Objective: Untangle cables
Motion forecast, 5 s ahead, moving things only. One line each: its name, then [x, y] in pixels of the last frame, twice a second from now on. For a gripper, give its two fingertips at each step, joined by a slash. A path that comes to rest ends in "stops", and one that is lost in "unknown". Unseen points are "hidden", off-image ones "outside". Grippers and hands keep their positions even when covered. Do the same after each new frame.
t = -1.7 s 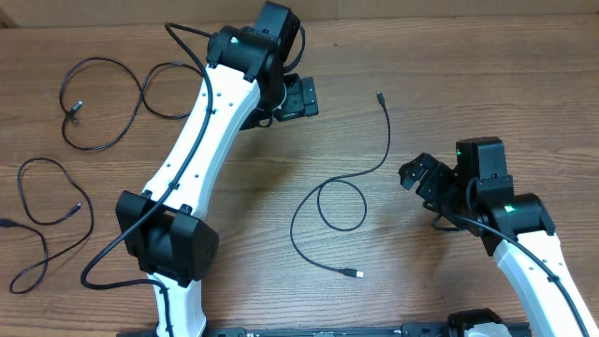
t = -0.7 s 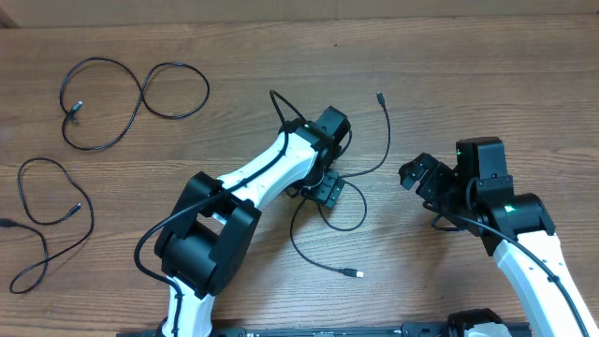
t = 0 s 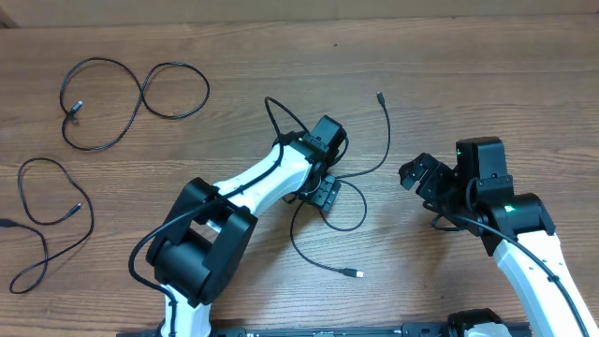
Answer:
black USB cable: [342, 195] [340, 195] [338, 195] [334, 195] [317, 198] [296, 202] [275, 206] [253, 211] [241, 214] [180, 188] [115, 152]
robot's left gripper: [293, 186]/[324, 200] [305, 184]/[314, 188] [304, 183]/[320, 191] [309, 189]/[309, 189] [292, 187]/[292, 187] [275, 150]/[275, 150] [216, 146]/[216, 146] [189, 165]/[190, 165] [175, 185]/[175, 185] [142, 167]/[142, 167] [45, 81]/[45, 81]

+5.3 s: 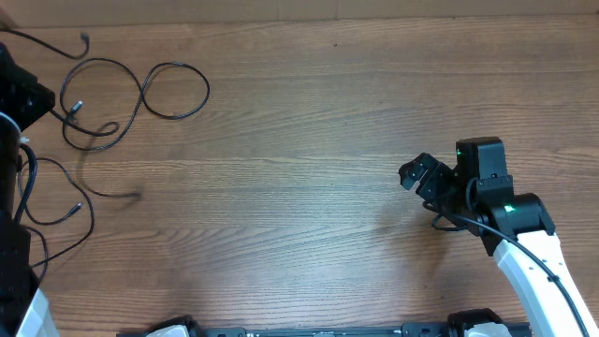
black USB cable: [67, 108] [101, 145] [127, 159] [167, 178] [199, 201] [210, 213] [119, 151] [98, 78] [167, 104] [182, 116] [182, 116]
robot's left gripper: outside [47, 70]/[48, 69] [72, 87]/[73, 87] [138, 107]/[138, 107] [170, 149]/[170, 149] [187, 163]/[187, 163] [42, 29]/[42, 29] outside outside outside [31, 14]/[31, 14]

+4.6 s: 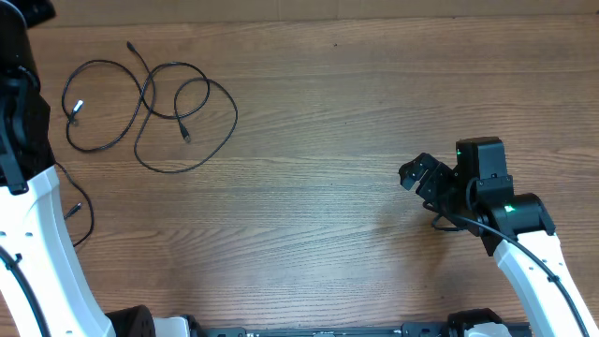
robot's left gripper: outside [46, 25]/[46, 25] [92, 85]/[92, 85] [110, 116]/[110, 116] [119, 171]/[157, 136] [159, 192]/[172, 156] [163, 176]/[170, 156] [151, 170]/[164, 151] [156, 180]/[170, 160] [164, 176]/[170, 165] [166, 184]/[167, 182]

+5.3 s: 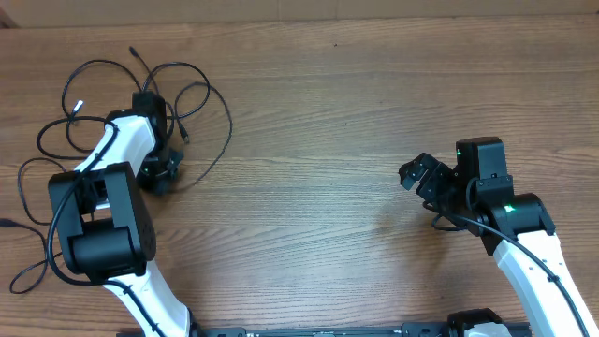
black USB cable: [183, 126] [179, 133] [175, 139] [172, 143] [172, 143] [172, 143] [172, 145] [159, 141] [114, 128] [102, 154] [105, 177]
robot's left gripper: [161, 196]/[161, 195] [100, 164]/[100, 163] [57, 145]/[80, 120] [100, 119]/[148, 110] [146, 118]/[185, 122] [152, 128]/[185, 131] [166, 138]/[166, 138] [131, 97]/[131, 97] [52, 122]/[53, 121] [30, 123]/[30, 123] [102, 151]/[102, 151]

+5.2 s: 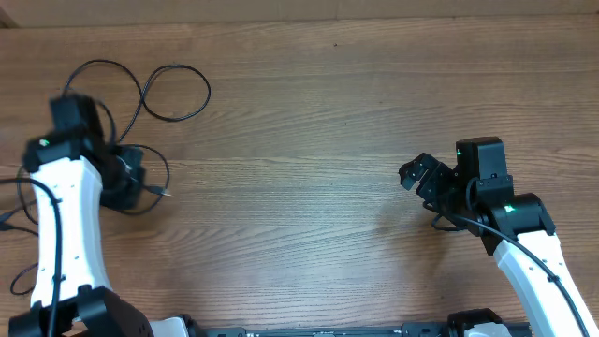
black USB cable: [110, 184] [121, 193] [121, 193] [121, 193] [121, 193] [121, 193] [121, 193] [121, 193] [121, 187] [143, 184] [159, 187]
robot's left gripper: [141, 186]/[141, 186] [190, 200]/[207, 161] [130, 194]/[157, 155] [81, 208]/[88, 164] [47, 214]/[43, 180] [44, 207]/[44, 178] [51, 211]/[50, 187] [53, 208]/[53, 208] [30, 178]/[30, 178] [94, 131]/[94, 131] [173, 139]/[173, 139]

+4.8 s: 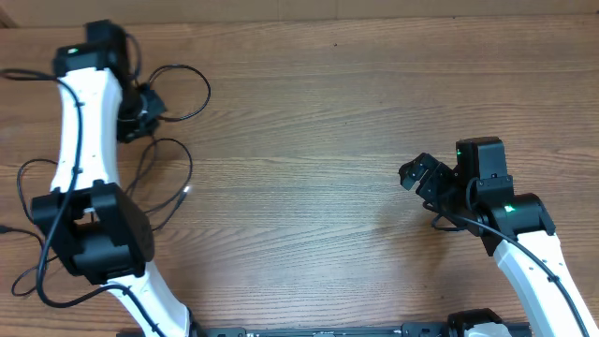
black USB cable: [156, 182] [164, 195] [164, 202] [155, 196] [150, 189] [150, 189] [150, 189] [150, 189] [151, 191] stops
robot's left gripper: [151, 133]/[152, 133] [189, 170]/[189, 170] [178, 192]/[205, 172] [152, 160]/[190, 134] [149, 148]/[189, 123] [131, 102]/[178, 95] [150, 105]/[186, 112] [172, 137]/[182, 140] [179, 159]/[180, 159] [182, 159]/[209, 175] [167, 88]/[203, 116]

